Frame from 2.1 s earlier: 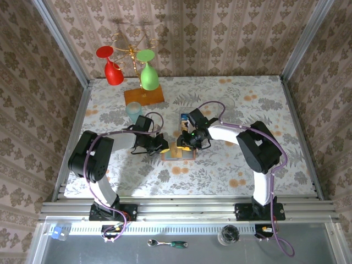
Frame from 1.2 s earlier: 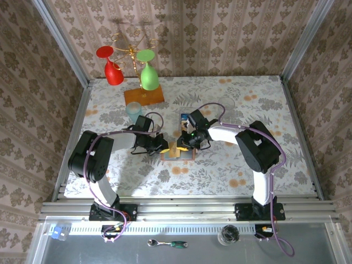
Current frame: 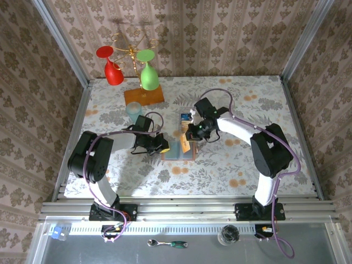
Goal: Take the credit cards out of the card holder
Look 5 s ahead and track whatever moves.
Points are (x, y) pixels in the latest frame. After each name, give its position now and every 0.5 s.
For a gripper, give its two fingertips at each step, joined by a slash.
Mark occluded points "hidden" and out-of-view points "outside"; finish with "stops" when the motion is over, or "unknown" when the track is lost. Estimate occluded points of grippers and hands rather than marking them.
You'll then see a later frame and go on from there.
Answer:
orange credit card: (185, 142) (190, 133) (193, 129) (191, 121) (191, 122) (190, 122) stops
robot's right gripper: (187, 140)/(187, 140) (191, 130)/(191, 130) (193, 128)/(193, 128) (190, 118)/(190, 118) (190, 117)/(190, 117) (190, 118)/(190, 118) (190, 119)/(190, 117) (189, 120)/(191, 116) (180, 126)/(183, 125) (176, 135)/(178, 135) (174, 138)/(176, 138)

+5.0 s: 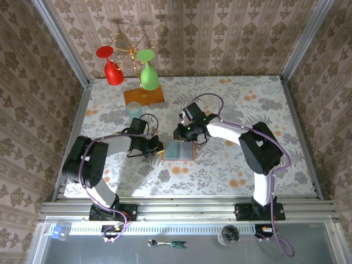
robot's left gripper: (164, 150)/(164, 150) (164, 150)/(164, 150) (164, 151)/(164, 150) (164, 151)/(164, 150) (164, 151)/(164, 151) (164, 151)/(164, 151) (164, 151)/(164, 151) (163, 151)/(164, 151) (163, 145)/(164, 145) (167, 147)/(170, 145) (170, 148)/(173, 146)
robot's right gripper: (174, 138)/(176, 139) (174, 139)/(175, 139) (170, 141)/(173, 142) (169, 143)/(173, 145) (170, 147)/(174, 148) (170, 149)/(175, 150) (173, 150)/(178, 151) stops

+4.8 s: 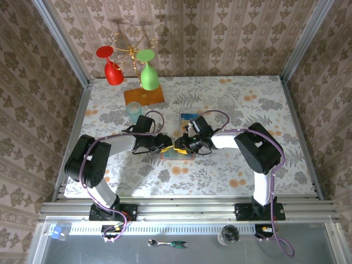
robot's left gripper: (169, 147)/(173, 145) (169, 148)/(173, 146) (167, 148)/(171, 146) (170, 147)/(172, 145) (171, 146)/(174, 145) (177, 143)/(179, 142) (185, 143)/(188, 140) (177, 138)/(180, 135) (166, 146)/(168, 144) stops
robot's right gripper: (175, 148)/(178, 150) (174, 148)/(178, 150) (175, 148)/(178, 150) (174, 148)/(178, 150) (176, 143)/(179, 144) (185, 139)/(189, 141) (188, 138)/(192, 140) (186, 139)/(190, 141) (176, 141)/(180, 143) (177, 146)/(181, 148) (178, 148)/(183, 149)

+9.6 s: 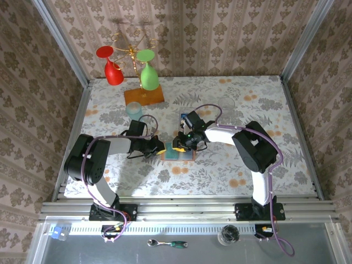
teal credit card: (172, 151) (172, 151) (173, 151) (173, 151) (173, 151) (173, 151) (173, 151) (173, 151) (175, 151) (178, 150) (182, 150)
robot's right gripper: (173, 148)/(177, 149) (175, 148)/(178, 149) (176, 148)/(180, 149) (175, 146)/(179, 147) (175, 146)/(179, 147) (177, 148)/(181, 149) (177, 149)/(180, 150) (177, 149)/(179, 149) (178, 148)/(179, 149) (181, 147)/(182, 148) (186, 147)/(186, 147)

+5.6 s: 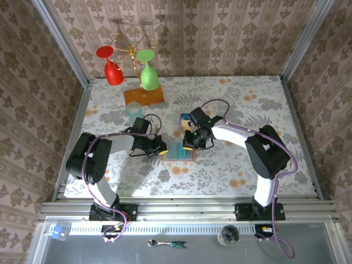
teal credit card: (181, 150) (182, 150) (182, 150) (183, 149) (188, 145) (193, 136) (195, 122) (193, 110) (192, 107) hidden hidden
robot's left gripper: (167, 150)/(168, 150) (168, 150)/(168, 150) (168, 150)/(168, 150) (167, 147)/(167, 146) (164, 141)/(164, 141) (161, 139)/(161, 139) (161, 139)/(161, 139) (161, 137)/(161, 137) stops
robot's right gripper: (184, 147)/(185, 147) (182, 148)/(184, 148) (183, 150)/(184, 150) (185, 146)/(185, 146) (189, 144)/(189, 144) (196, 137)/(196, 137) (197, 122)/(197, 122) (194, 108)/(194, 108) (194, 108)/(194, 106) (194, 104)/(195, 102) (191, 115)/(195, 106)

